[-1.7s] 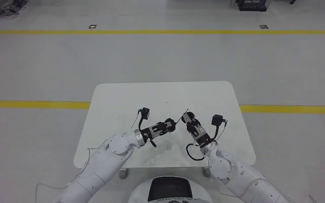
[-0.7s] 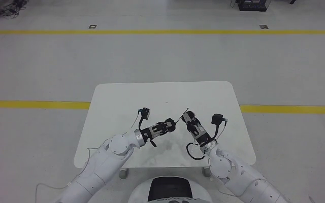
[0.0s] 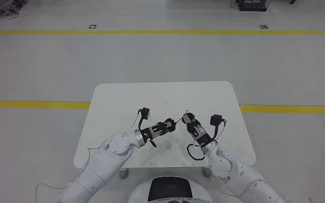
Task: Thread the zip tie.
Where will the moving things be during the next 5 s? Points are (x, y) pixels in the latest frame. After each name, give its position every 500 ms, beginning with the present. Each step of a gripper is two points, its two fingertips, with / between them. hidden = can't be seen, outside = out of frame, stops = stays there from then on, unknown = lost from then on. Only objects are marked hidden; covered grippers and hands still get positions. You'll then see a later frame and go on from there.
black zip tie: (181, 118) (179, 119) (178, 119) (178, 120) (173, 121) (167, 121) (170, 126) (177, 124) (179, 129) (179, 132) (179, 132)
robot's left gripper: (175, 122)/(175, 122) (175, 122)/(175, 122) (175, 122)/(175, 122) (175, 122)/(175, 122) (175, 122)/(175, 122) (165, 123)/(165, 123) (168, 129)/(167, 129) (175, 127)/(175, 127) (177, 133)/(177, 132) stops
robot's right gripper: (184, 114)/(184, 114) (181, 115)/(181, 115) (180, 116)/(180, 116) (178, 117)/(180, 116) (177, 123)/(188, 119) (181, 123)/(182, 128) (190, 123)/(183, 133) (196, 131)/(183, 145) (202, 129)/(183, 146) (191, 133)/(180, 144) (185, 137)/(180, 141)

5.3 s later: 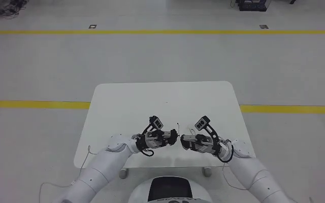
black zip tie: (179, 132) (180, 133) (181, 134) (182, 134) (184, 134) stops
robot's right gripper: (183, 137)/(180, 140) (181, 138)/(181, 138) (183, 136)/(183, 136) (186, 134)/(186, 134) (189, 133)/(188, 133) (191, 132)/(191, 133) (193, 131)/(193, 132) (194, 131)/(194, 131) (195, 130)/(195, 130) stops

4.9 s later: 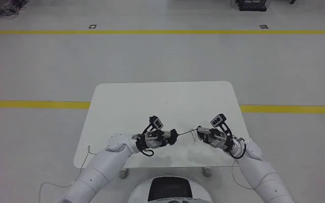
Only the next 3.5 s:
black zip tie: (187, 132) (182, 138) (179, 138) (179, 133) (177, 129) (177, 128) (177, 127) (176, 125)
robot's left gripper: (177, 135)/(177, 134) (177, 135)/(177, 134) (179, 133)/(179, 133) (176, 126)/(176, 125) (175, 122)/(175, 122) (174, 122)/(174, 121) stops
robot's right gripper: (196, 129)/(196, 129) (199, 125)/(198, 126) (211, 117)/(193, 133) (207, 120)/(198, 132) (207, 119)/(199, 131) stops

